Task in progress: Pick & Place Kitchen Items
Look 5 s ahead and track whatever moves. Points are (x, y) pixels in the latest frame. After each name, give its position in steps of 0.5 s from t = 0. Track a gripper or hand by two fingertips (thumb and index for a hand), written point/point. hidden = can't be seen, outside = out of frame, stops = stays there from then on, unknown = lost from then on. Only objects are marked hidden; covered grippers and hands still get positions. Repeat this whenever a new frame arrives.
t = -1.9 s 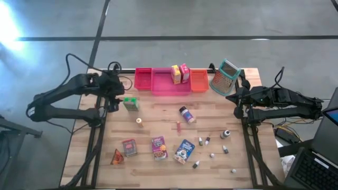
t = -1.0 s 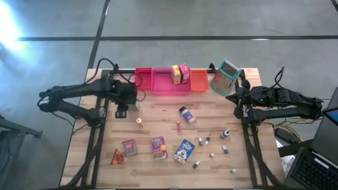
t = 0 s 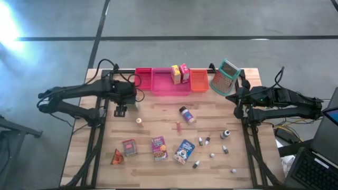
green carton: (132, 104) (132, 104) (133, 104) (133, 104) (133, 104) (133, 104) (133, 103) (139, 98) (151, 90) (162, 82) (166, 79)
hand on the left: outside outside outside outside outside outside outside outside outside (146, 189)/(138, 186) (152, 183)/(142, 178)
robot's left gripper: (127, 99)/(126, 107) (128, 97)/(126, 106) (130, 96)/(129, 104) (131, 97)/(130, 105) (133, 99)/(131, 107) (130, 102)/(129, 109) (129, 103)/(129, 108) (136, 94)/(135, 99) (157, 80)/(155, 85) (162, 75)/(158, 79) (163, 71)/(159, 73)

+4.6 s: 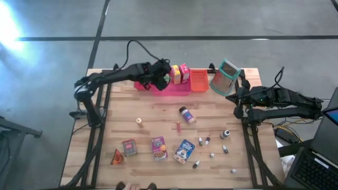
hand on the left: (146, 189)/(138, 186) (154, 182)/(143, 176) (163, 174)/(148, 166) (164, 172)/(148, 164) (163, 171)/(146, 164) (162, 171)/(145, 164) outside outside outside outside outside
robot's left gripper: (162, 73)/(159, 76) (164, 72)/(160, 75) (166, 75)/(162, 77) (167, 75)/(163, 77) (168, 71)/(162, 75) (168, 64)/(163, 69) (161, 62)/(160, 70) (154, 81)/(153, 88) (154, 100)/(152, 106) (154, 100)/(154, 105) (152, 92)/(153, 97)

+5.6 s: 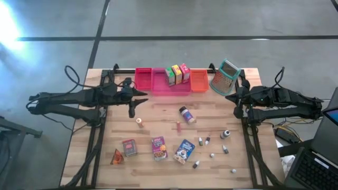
robot's left gripper: (148, 94)/(148, 99) (145, 93)/(146, 97) (140, 92)/(142, 96) (144, 88)/(146, 92) stops
robot's right gripper: (225, 97)/(225, 97) (218, 84)/(218, 83) (215, 90)/(215, 90) (227, 97)/(228, 96) (219, 105)/(221, 102) (226, 115)/(228, 113) (229, 126)/(232, 123) (228, 131)/(230, 128) (228, 133)/(232, 130) (227, 134)/(230, 131) (226, 134)/(228, 132)

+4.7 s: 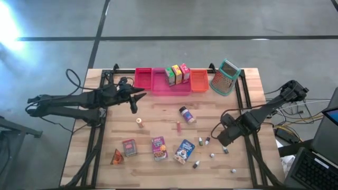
dark bottle with white cap: hidden hidden hidden hidden hidden (205, 110) (200, 82) (195, 59) hidden hidden (194, 75)
robot's right gripper: (226, 134)/(229, 132) (226, 134)/(228, 132) (227, 133)/(228, 132) (225, 131)/(226, 130) (218, 124)/(219, 124) (210, 105)/(211, 104) (204, 81)/(205, 79) (199, 69)/(200, 68) (197, 70)/(198, 69) (195, 70)/(196, 69) (195, 73)/(196, 72)

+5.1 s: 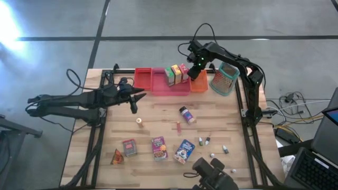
robot's right gripper: (195, 73)/(196, 72) (194, 72)/(196, 69) (195, 68)/(197, 66) (190, 83)/(191, 81) (193, 98)/(193, 96) (199, 114)/(199, 111) (209, 133)/(210, 130) (215, 147)/(216, 143) (213, 152)/(215, 147) (214, 155)/(216, 150) (213, 157)/(214, 152)

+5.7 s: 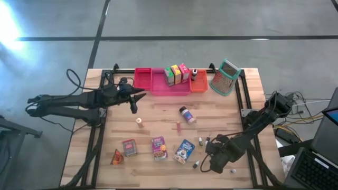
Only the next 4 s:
tiny white-capped bottle: hidden hidden hidden hidden hidden hidden (201, 123) (202, 91) (196, 77)
robot's right gripper: (213, 157)/(214, 153) (212, 156)/(213, 153) (212, 157)/(213, 153) (212, 156)/(213, 153) (212, 157)/(213, 155) (210, 149)/(210, 147) (202, 123)/(202, 121) (201, 95)/(202, 94) (199, 82)/(200, 81)

